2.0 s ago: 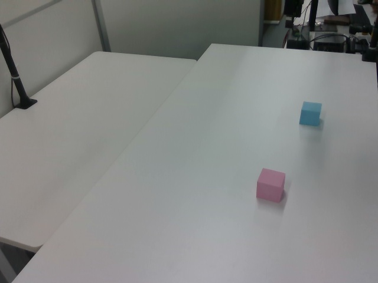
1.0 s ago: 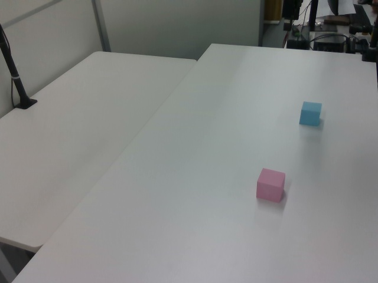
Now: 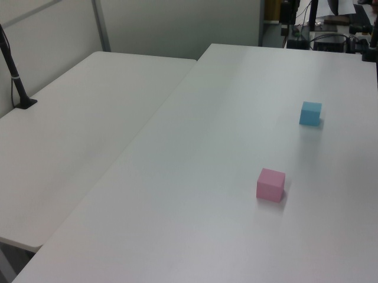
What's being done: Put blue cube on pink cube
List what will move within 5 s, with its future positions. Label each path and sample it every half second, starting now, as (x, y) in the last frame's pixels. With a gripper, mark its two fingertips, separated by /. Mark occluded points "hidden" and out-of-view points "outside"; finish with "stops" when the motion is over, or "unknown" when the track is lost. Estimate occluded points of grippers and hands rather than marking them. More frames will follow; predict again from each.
gripper: (292, 25)/(285, 36) (292, 24)/(285, 35) (292, 25)/(285, 35) (292, 25)/(284, 35) (294, 24)/(287, 35) (301, 24)/(294, 35) (319, 32)/(316, 43) (320, 60)/(316, 71) (319, 78)/(313, 89) (313, 87)/(307, 99) (316, 98)/(311, 110)

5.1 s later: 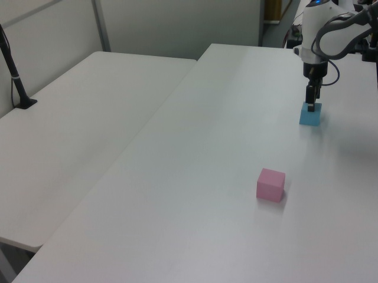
blue cube: (311, 114) (311, 114) (310, 106) (308, 78) (299, 57) (291, 63) (284, 88) (278, 125) (274, 147) (273, 160) (273, 166)
gripper: (316, 99)/(311, 111) (313, 104)/(309, 117) (311, 102)/(307, 110) (312, 75)/(307, 82) (301, 46)/(296, 52) (292, 55)/(287, 61) (287, 80)/(283, 87) (280, 121)/(275, 129) (276, 140)/(271, 148) (274, 153)/(269, 163) (275, 158)/(270, 168)

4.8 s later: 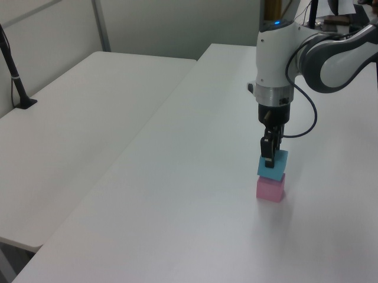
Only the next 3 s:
gripper: (275, 156)/(270, 166) (277, 153)/(268, 169) (272, 140)/(261, 156) (270, 80)/(254, 91) (277, 47)/(260, 56) (292, 17)/(285, 27) (301, 10)/(293, 19)

